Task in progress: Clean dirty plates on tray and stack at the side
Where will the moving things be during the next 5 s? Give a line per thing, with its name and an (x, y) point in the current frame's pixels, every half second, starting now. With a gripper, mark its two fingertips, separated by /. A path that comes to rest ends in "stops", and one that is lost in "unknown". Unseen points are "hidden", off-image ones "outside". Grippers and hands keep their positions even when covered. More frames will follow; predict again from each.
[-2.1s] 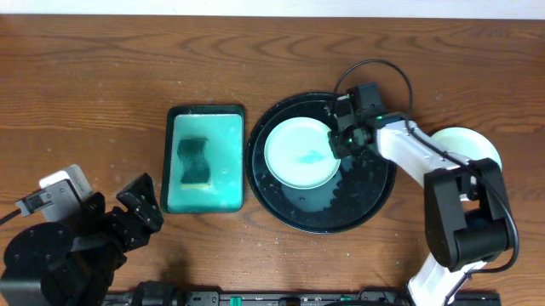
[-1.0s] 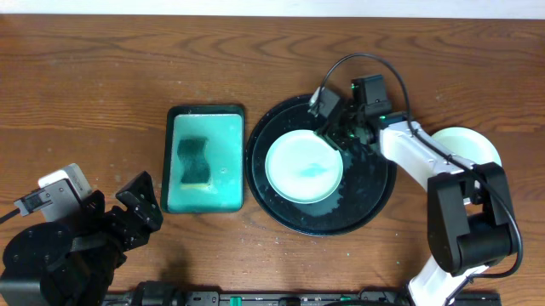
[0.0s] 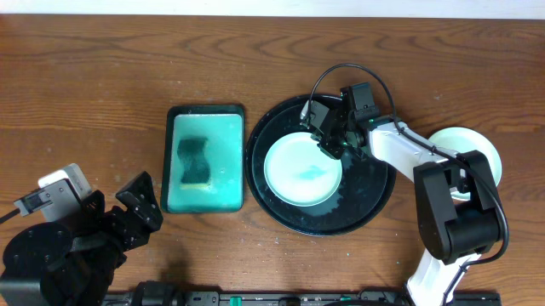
pale green plate: (303, 169) (321, 141) (328, 146) (324, 149) (324, 153) (330, 150) (330, 150) (330, 150) (330, 150) (328, 150) (320, 154)
green and yellow sponge: (194, 162) (194, 162) (194, 162) (194, 162) (194, 162) (194, 162) (194, 162) (195, 163) (196, 165) (194, 163) (229, 136)
robot's left gripper: (103, 193)/(145, 176) (102, 193)/(145, 176) (102, 193)/(145, 176) (103, 193)/(145, 176) (115, 202)/(157, 183) (139, 187)/(173, 171) (159, 170)/(186, 161) (180, 169)/(198, 162) (192, 167)/(195, 166) (189, 166)/(190, 166) (221, 133)/(223, 133)
robot's right gripper: (313, 136)/(313, 136) (358, 143)/(358, 143) (352, 135)/(368, 135) (354, 139)/(354, 139) (363, 156)/(363, 156) (360, 150)/(381, 155) (365, 146)/(378, 146) (357, 153)/(367, 153) (359, 153)/(366, 153) (359, 151)/(366, 151) (352, 152)/(352, 152)

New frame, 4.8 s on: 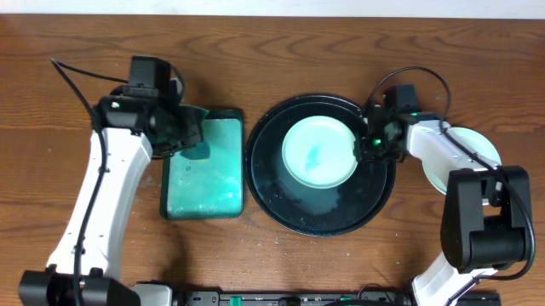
pale green plate: (320, 152) (319, 156) (314, 159) stops
green and yellow sponge: (193, 133) (281, 139) (307, 157) (291, 157) (289, 158) (293, 161) (296, 160) (303, 150) (276, 139) (218, 156) (206, 170)
robot's left gripper: (191, 137)/(193, 137) (283, 138)/(285, 138) (317, 163)/(318, 162) (277, 159)/(279, 158) (312, 152)/(314, 152) (319, 171)/(321, 170) (279, 155)/(280, 155) (313, 151)/(314, 151) (284, 143)/(285, 143) (201, 149)/(203, 149) (180, 152)/(213, 145)
robot's right gripper: (355, 152)/(355, 152) (352, 154)/(352, 154) (350, 155)/(350, 155) (346, 157)/(346, 157) stops

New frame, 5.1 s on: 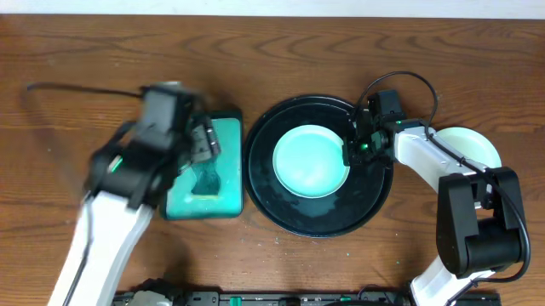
pale green plate: (311, 162) (283, 127) (226, 129) (197, 121) (191, 110) (194, 110) (199, 123) (286, 122) (457, 135) (461, 162) (462, 162)
robot's left gripper: (172, 143)/(209, 134) (106, 181)/(150, 172) (99, 189)/(143, 182) stops
robot's right gripper: (344, 156)/(344, 156) (331, 115)/(331, 115) (248, 106)/(248, 106) (226, 99)/(226, 99) (216, 94)/(216, 94) (218, 93)/(218, 93) (235, 107)/(235, 107) (340, 101)/(340, 101) (504, 175)/(504, 175) (458, 141)/(471, 156) (376, 144)/(403, 143)

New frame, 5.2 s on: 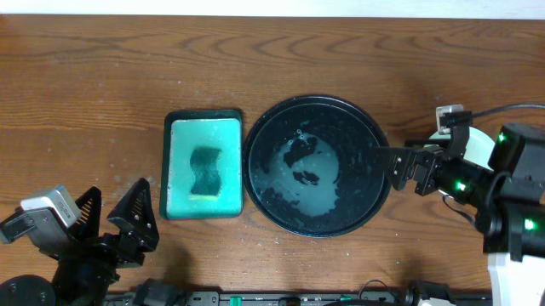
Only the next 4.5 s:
robot's left gripper: (99, 189)/(143, 182) (99, 189)/(143, 182) (99, 189)/(143, 182) (99, 189)/(143, 182) (99, 189)/(143, 182) (70, 200)/(108, 174) (98, 200)/(131, 181) (116, 191)/(146, 174) (124, 192)/(153, 176) (124, 192)/(153, 176)
robot's right gripper: (374, 149)/(405, 143) (373, 183)/(418, 165) (366, 184)/(410, 169) stops

